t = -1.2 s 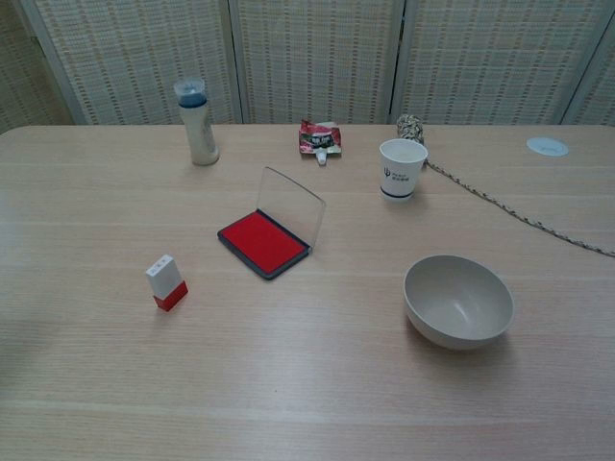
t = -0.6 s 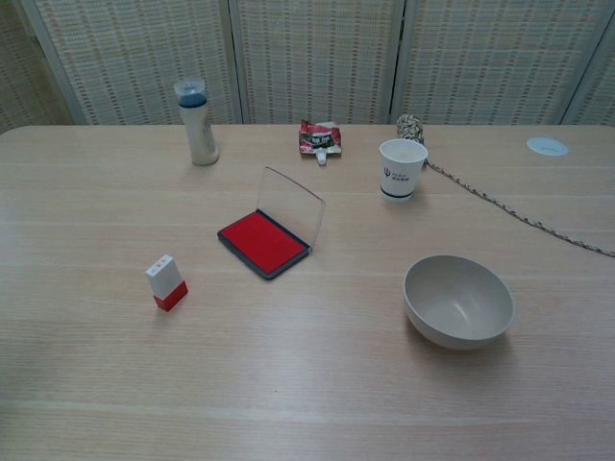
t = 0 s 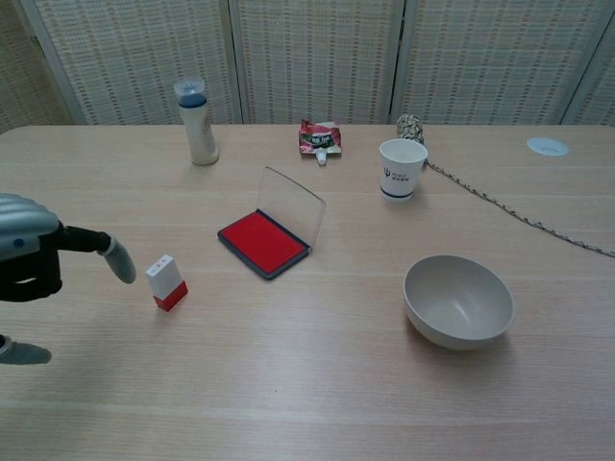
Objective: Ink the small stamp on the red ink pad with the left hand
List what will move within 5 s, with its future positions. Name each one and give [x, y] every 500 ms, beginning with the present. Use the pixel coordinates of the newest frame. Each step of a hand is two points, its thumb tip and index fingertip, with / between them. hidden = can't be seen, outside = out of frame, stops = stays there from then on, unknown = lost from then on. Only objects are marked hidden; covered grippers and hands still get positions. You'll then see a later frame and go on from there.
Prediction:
small white and red stamp: [167, 282] [167, 282] [167, 282] [167, 282] [167, 282] [163, 283] [158, 279] [183, 251] [237, 232] [276, 227] [283, 229]
left robot hand: [48, 356]/[130, 279] [122, 289]/[176, 241] [137, 283]/[182, 243] [143, 289]/[183, 253] [147, 292]/[182, 261] [147, 292]/[176, 266] [145, 286]/[171, 261] [171, 258]/[197, 234] [229, 238]/[252, 217] [270, 232]/[290, 214] [277, 234]/[296, 217]

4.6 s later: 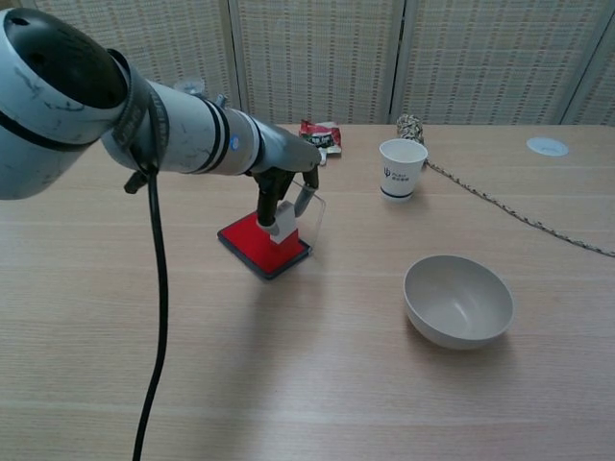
small white and red stamp: [283, 227] [283, 230] [277, 236] [274, 239] [262, 230] [233, 227] [208, 250] [197, 272] [194, 283] stops
left robot hand: [277, 231]/[297, 213] [277, 235]/[296, 217] [273, 241]/[292, 224] [271, 245]/[290, 228] [257, 237]/[278, 219] [225, 234]/[248, 214] [198, 258]/[221, 235] [187, 281]/[210, 257] [184, 293]/[207, 269] [173, 290]/[207, 254] [102, 284]/[162, 205]

